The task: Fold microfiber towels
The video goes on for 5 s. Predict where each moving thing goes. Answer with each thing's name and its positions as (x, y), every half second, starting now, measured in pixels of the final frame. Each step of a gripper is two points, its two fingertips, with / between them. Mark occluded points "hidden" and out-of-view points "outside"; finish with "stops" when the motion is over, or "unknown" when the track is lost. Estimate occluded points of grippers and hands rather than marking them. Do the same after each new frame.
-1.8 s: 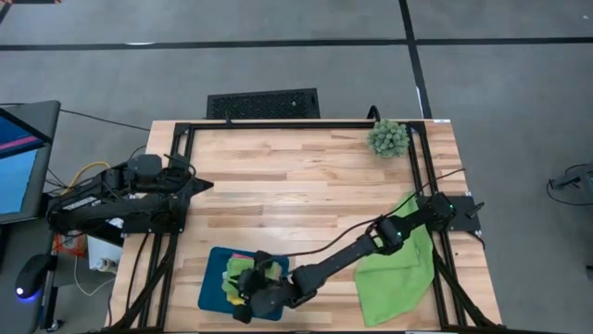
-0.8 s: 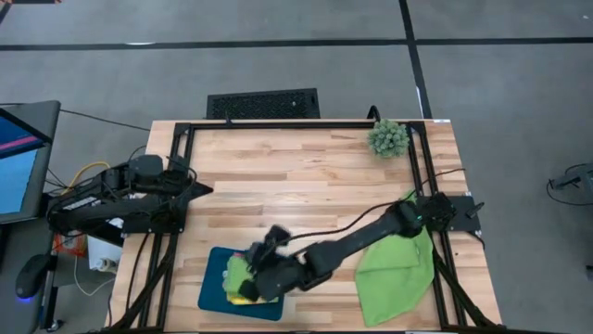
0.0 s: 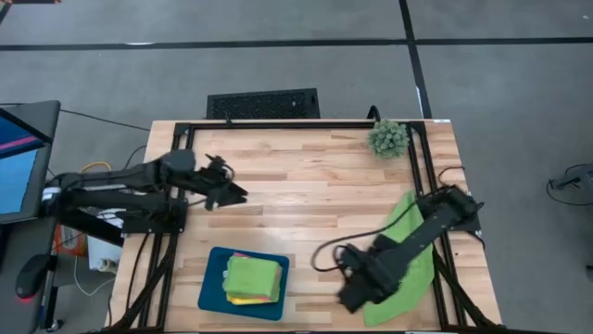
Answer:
green microfiber towel: (397, 266) (397, 266) (397, 266) (392, 262) (371, 239) (341, 209) (339, 206) (338, 203) stops
robot's left gripper: (245, 193)/(244, 199) (273, 207)/(272, 212) (282, 211)/(281, 216) (291, 201)/(291, 207) (288, 201)/(290, 208) (280, 184)/(285, 192) (288, 188)/(294, 194) (278, 175)/(285, 181) (282, 181)/(289, 188) (285, 190)/(285, 190) (277, 181)/(277, 181)
robot's right gripper: (356, 272)/(365, 259) (392, 270)/(401, 259) (369, 271)/(372, 257) (367, 272)/(370, 261) (341, 230)/(342, 229) (316, 185)/(317, 183) (312, 178)/(313, 176) (312, 178)/(313, 177) (311, 177)/(312, 176) (312, 176)/(313, 175) (331, 179)/(334, 176)

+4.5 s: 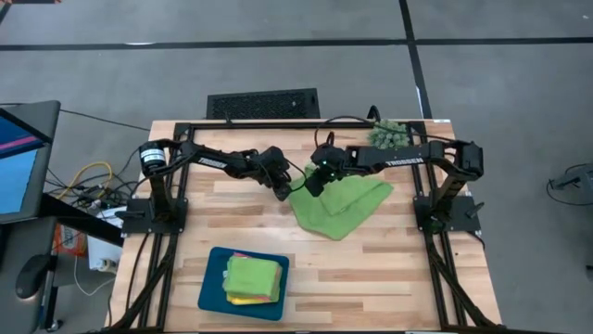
green microfiber towel: (338, 201) (335, 201) (332, 201) (331, 200) (329, 200) (327, 199) (327, 199) (325, 199) (324, 199) (322, 196) (309, 180)
robot's left gripper: (285, 190)/(285, 190) (277, 181)/(277, 181) (277, 180)/(277, 180) (276, 180)/(276, 180) (275, 179)/(275, 179) (275, 180)/(275, 180) (275, 180)/(275, 180) (275, 179)/(275, 180) (275, 179)/(275, 180) (276, 179)/(276, 179) (267, 167)/(267, 167)
robot's right gripper: (312, 176)/(313, 175) (331, 179)/(334, 176) (325, 212)/(329, 201) (328, 213)/(332, 206) (333, 204)/(334, 200) (335, 210)/(335, 198) (335, 211)/(335, 200) (332, 211)/(332, 201) (328, 210)/(328, 199) (327, 206)/(327, 205) (322, 170)/(322, 170)

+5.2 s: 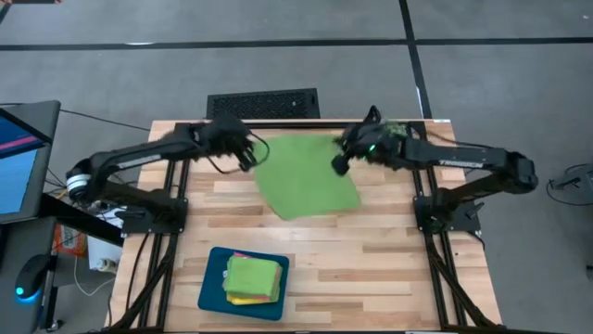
green microfiber towel: (304, 174) (290, 120) (294, 142) (296, 169) (299, 172) (302, 169) stops
robot's left gripper: (255, 147)/(255, 147) (226, 92)/(226, 92) (230, 138)/(230, 138) (232, 179)/(232, 179) (242, 167)/(242, 167) (249, 151)/(249, 151) (253, 144)/(253, 144) (251, 143)/(251, 143) (252, 142)/(253, 144) (250, 141)/(254, 147) (255, 138)/(261, 146)
robot's right gripper: (331, 143)/(331, 143) (347, 94)/(347, 94) (339, 149)/(339, 149) (336, 199)/(336, 199) (343, 188)/(343, 188) (351, 170)/(352, 170) (355, 164)/(355, 163) (348, 161)/(349, 161) (351, 161)/(353, 160) (346, 160)/(352, 159) (333, 169)/(338, 166)

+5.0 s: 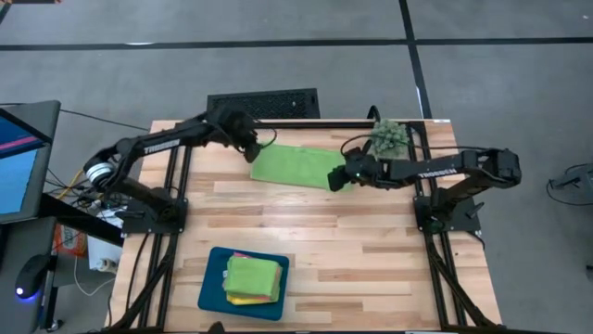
green microfiber towel: (303, 167) (302, 167) (302, 167) (300, 171) (299, 174) (300, 175) (300, 175) (299, 175) (296, 175) (291, 175) (286, 174)
robot's left gripper: (255, 138)/(261, 146) (254, 164)/(254, 165) (256, 170)/(256, 170) (249, 179)/(249, 179) (242, 182)/(242, 182) (264, 170)/(264, 170) (266, 178)/(266, 178) stops
robot's right gripper: (333, 169)/(338, 166) (337, 176)/(343, 173) (339, 183)/(345, 181) (342, 191)/(347, 188) (340, 197)/(346, 195) (345, 196)/(352, 196) (347, 201)/(357, 201) (345, 195)/(349, 195) (341, 197)/(342, 197) (318, 192)/(319, 192) (298, 190)/(298, 190)

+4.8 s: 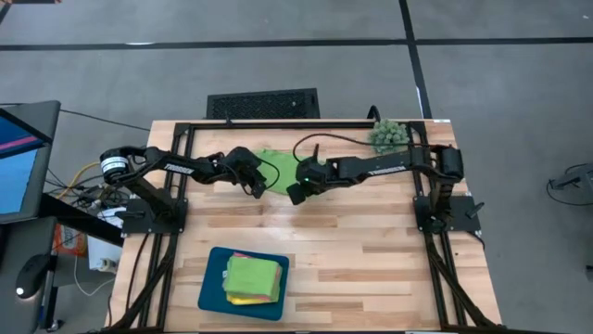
robot's left gripper: (266, 180)/(266, 180) (266, 180)/(266, 180) (266, 180)/(266, 180) (270, 186)/(270, 186) (278, 172)/(278, 172) (276, 174)/(276, 174) (276, 174)/(276, 174) (276, 175)/(276, 175) (268, 175)/(268, 175) (249, 172)/(249, 172) (242, 177)/(248, 179)
robot's right gripper: (301, 189)/(302, 188) (295, 196)/(298, 194) (291, 190)/(298, 186) (304, 176)/(312, 169) (321, 174)/(329, 168) (315, 176)/(322, 172) (307, 164)/(309, 163) (300, 154)/(304, 153) (291, 171)/(298, 166) (290, 189)/(295, 185) (286, 176)/(291, 172)

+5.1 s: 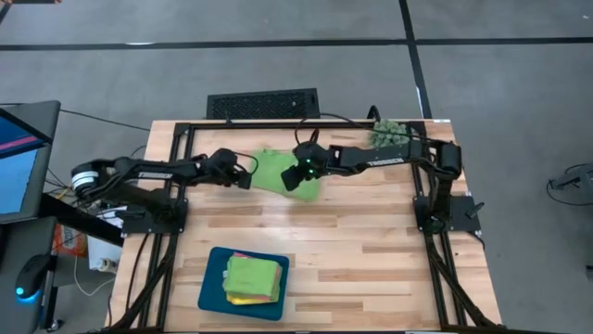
green microfiber towel: (285, 174) (286, 174) (288, 175) (288, 176) (294, 177) (299, 177) (303, 178) stops
robot's left gripper: (241, 178)/(250, 179) (250, 180)/(258, 180) (258, 179)/(258, 179) (259, 182)/(260, 182) (269, 180)/(269, 180) (279, 176)/(279, 176) (289, 179)/(289, 179) (305, 187)/(306, 187) (310, 181)/(313, 182) (306, 171)/(311, 172) (288, 164)/(293, 167)
robot's right gripper: (285, 174)/(290, 171) (292, 182)/(298, 179) (292, 193)/(296, 189) (289, 185)/(293, 182) (304, 187)/(309, 183) (310, 180)/(315, 177) (319, 178)/(324, 175) (325, 183)/(331, 180) (327, 189)/(332, 185) (318, 194)/(324, 189) (313, 196)/(317, 192)

